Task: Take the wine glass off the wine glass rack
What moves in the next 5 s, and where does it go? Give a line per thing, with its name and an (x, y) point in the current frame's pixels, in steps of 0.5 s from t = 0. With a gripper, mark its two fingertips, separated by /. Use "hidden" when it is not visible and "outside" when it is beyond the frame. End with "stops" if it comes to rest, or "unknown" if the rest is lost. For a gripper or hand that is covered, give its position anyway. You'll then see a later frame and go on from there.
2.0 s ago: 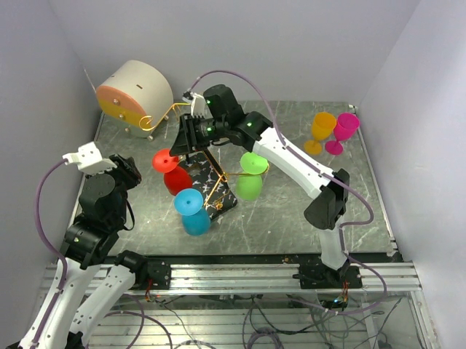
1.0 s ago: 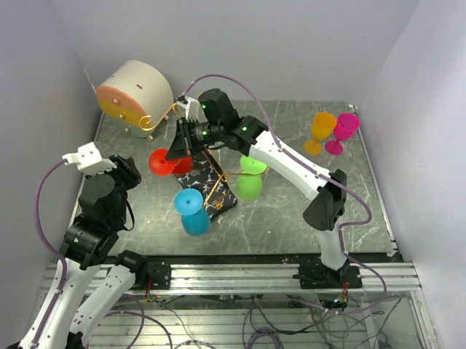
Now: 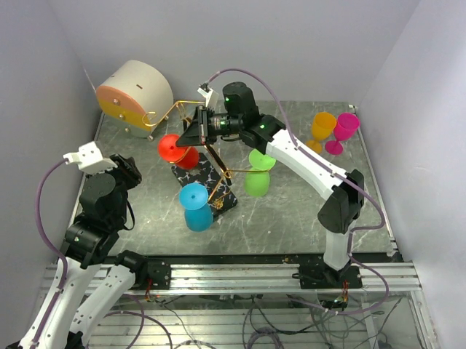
red wine glass: (181, 153) (177, 156) (174, 160) (174, 162) (182, 161) (173, 152) (162, 144) (192, 96) (268, 82) (293, 83) (280, 90)
robot's left gripper: (119, 161)/(131, 157) (120, 161)/(131, 157) (120, 161)/(131, 157) (120, 161)/(132, 157) (121, 161)/(132, 157) (120, 162)/(132, 157) (120, 162)/(132, 157) (120, 162)/(133, 156) (174, 120)/(189, 116) (228, 124)/(232, 116) (233, 131)/(234, 121)
robot's right gripper: (178, 143)/(178, 143) (174, 146)/(174, 146) (170, 152)/(171, 152) (169, 156)/(169, 156) (176, 155)/(177, 155) (172, 135)/(172, 135) (163, 136)/(163, 136) (178, 107)/(178, 106) (275, 99)/(276, 99) (269, 120)/(270, 119) (250, 123)/(251, 122)

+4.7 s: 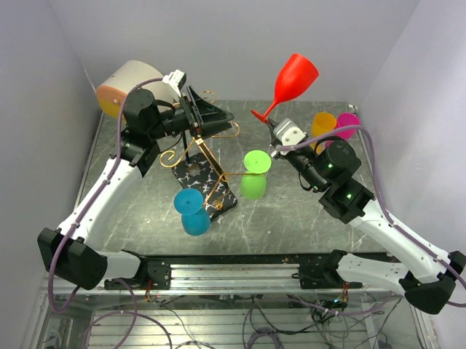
red wine glass: (291, 83) (275, 93) (258, 104) (243, 108) (228, 115) (213, 127) (212, 130) (212, 129) (214, 127) (229, 109) (264, 78)
robot's left gripper: (230, 126)/(233, 117) (233, 131)/(234, 121) (233, 131)/(233, 131) (228, 128)/(228, 128) (186, 126)/(186, 126) (177, 134)/(177, 134) (176, 135)/(176, 135) (177, 135)/(177, 135) (179, 134)/(179, 134) (177, 133)/(185, 132) (163, 132)/(171, 131)
robot's right gripper: (267, 119)/(268, 118) (241, 131)/(241, 130) (237, 138)/(238, 137) (268, 144)/(278, 136) (291, 109)/(292, 108) (245, 107)/(254, 101) (241, 117)/(247, 111) (247, 114)/(253, 108) (235, 119)/(240, 114) (243, 110)/(243, 109) (290, 62)/(291, 62)

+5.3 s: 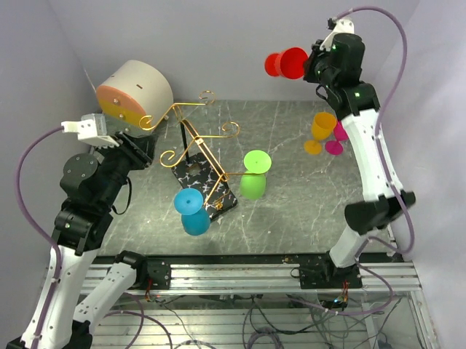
red wine glass: (286, 63) (291, 98) (292, 122) (292, 130) stops
robot's left gripper: (145, 135)/(155, 134) (140, 149)/(150, 147) (135, 156)/(144, 154) (133, 157)/(143, 155) stops
robot's right gripper: (305, 64)/(306, 64) (305, 105)/(306, 105) (307, 119)/(308, 119) (306, 127)/(307, 127) (304, 125)/(309, 126) (293, 113)/(299, 115) (263, 148)/(266, 149) (270, 151)/(274, 152) (269, 160)/(272, 160) (264, 159)/(266, 159) (264, 158)/(267, 158)

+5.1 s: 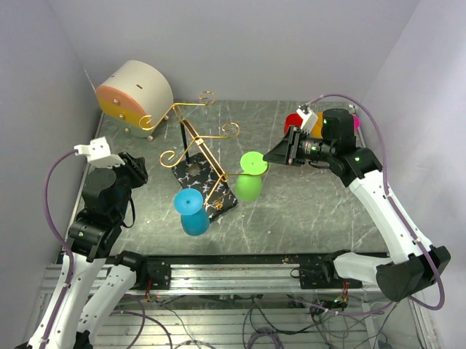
green wine glass: (250, 180) (256, 178) (265, 174) (263, 167) (268, 168) (266, 171) (258, 167) (257, 139) (277, 97) (256, 100) (243, 102)
robot's left gripper: (132, 160)/(141, 157) (132, 160)/(141, 157) (132, 160)/(141, 157) (132, 160)/(141, 157) (132, 160)/(141, 157) (132, 160)/(141, 157) (131, 160)/(142, 157) (137, 155)/(156, 150) (187, 126)/(199, 120) (208, 131)/(211, 121) (212, 139)/(213, 128)
robot's right gripper: (264, 158)/(267, 158) (260, 155)/(263, 155) (256, 157)/(258, 157) (260, 155)/(260, 155) (266, 157)/(266, 157) (264, 163)/(264, 163) (255, 159)/(256, 159) (254, 133)/(254, 133) (263, 116)/(264, 116) (240, 132)/(241, 131) (227, 141)/(227, 140)

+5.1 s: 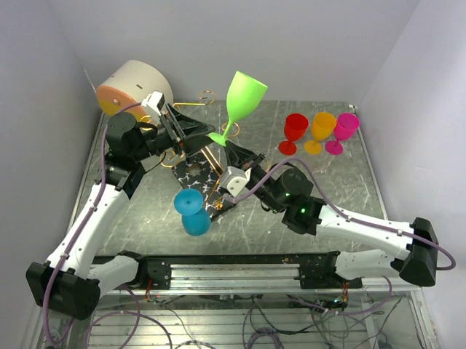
green wine glass: (241, 103) (235, 109) (231, 116) (219, 125) (221, 128) (222, 126) (229, 119) (281, 69) (335, 98) (345, 140) (349, 151)
robot's left gripper: (212, 139)/(214, 128) (215, 141)/(215, 141) (208, 135)/(208, 135) (183, 138)/(183, 138) (186, 139)/(186, 139) (188, 136)/(188, 136) (188, 134)/(189, 134) (168, 133)/(175, 133) (153, 140)/(160, 139) (146, 148)/(153, 146) (144, 150)/(151, 148)
robot's right gripper: (224, 142)/(225, 141) (222, 150)/(224, 147) (278, 142)/(279, 142) (292, 100)/(294, 100) (251, 120)/(257, 114) (246, 123)/(252, 118) (243, 118)/(243, 117) (304, 65)/(305, 65) (353, 114)/(354, 115) (358, 157)/(359, 158) (361, 161)/(361, 161)

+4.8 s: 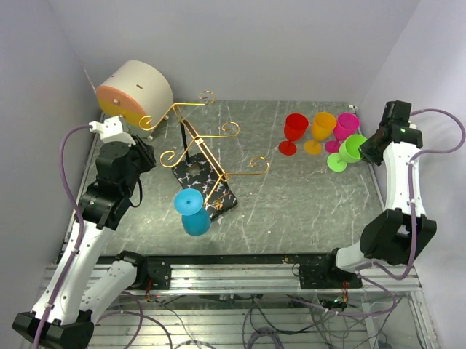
blue wine glass: (194, 214) (194, 214) (194, 214) (194, 214) (194, 214) (194, 214) (194, 214) (193, 215) (201, 207) (203, 199) (201, 193)
robot's right gripper: (364, 158)/(365, 159) (363, 158)/(363, 159) (361, 155)/(363, 157) (358, 128)/(374, 150) (242, 150)/(250, 151) (203, 185)/(212, 180) (194, 193)/(204, 188) (190, 198)/(200, 193) (188, 202)/(194, 198) (190, 198)/(191, 198) (196, 193)/(197, 193)

